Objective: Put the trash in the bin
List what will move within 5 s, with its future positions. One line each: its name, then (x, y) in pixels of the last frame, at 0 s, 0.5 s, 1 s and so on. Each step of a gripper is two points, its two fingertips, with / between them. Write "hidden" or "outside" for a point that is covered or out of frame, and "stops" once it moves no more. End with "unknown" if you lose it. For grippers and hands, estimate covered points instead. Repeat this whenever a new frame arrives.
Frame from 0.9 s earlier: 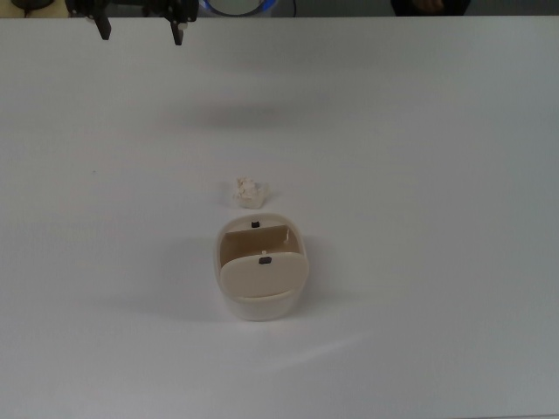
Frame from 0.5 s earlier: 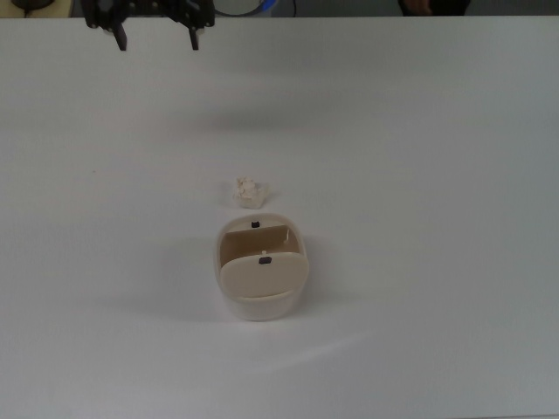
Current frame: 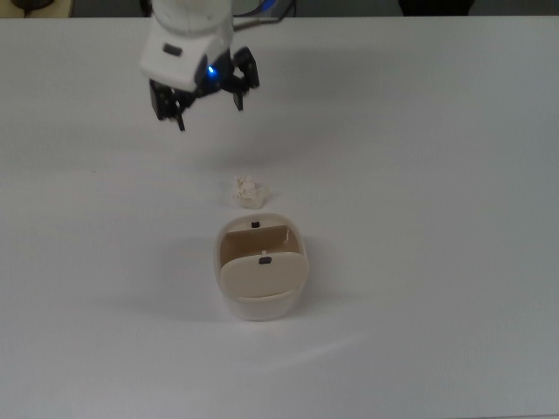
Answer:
crumpled white paper ball: (251, 193) (251, 193) (251, 193) (250, 189) (250, 187) (257, 223) hidden hidden hidden hidden hidden
gripper: (184, 126)/(237, 108) (218, 185)/(262, 166) (231, 203)/(268, 186) (240, 203)/(259, 195) (232, 185)/(256, 180) (237, 222)/(271, 217) (226, 213)/(288, 208) (195, 109)/(259, 109) (163, 54)/(230, 58) (164, 48)/(230, 52) (156, 48)/(222, 54)

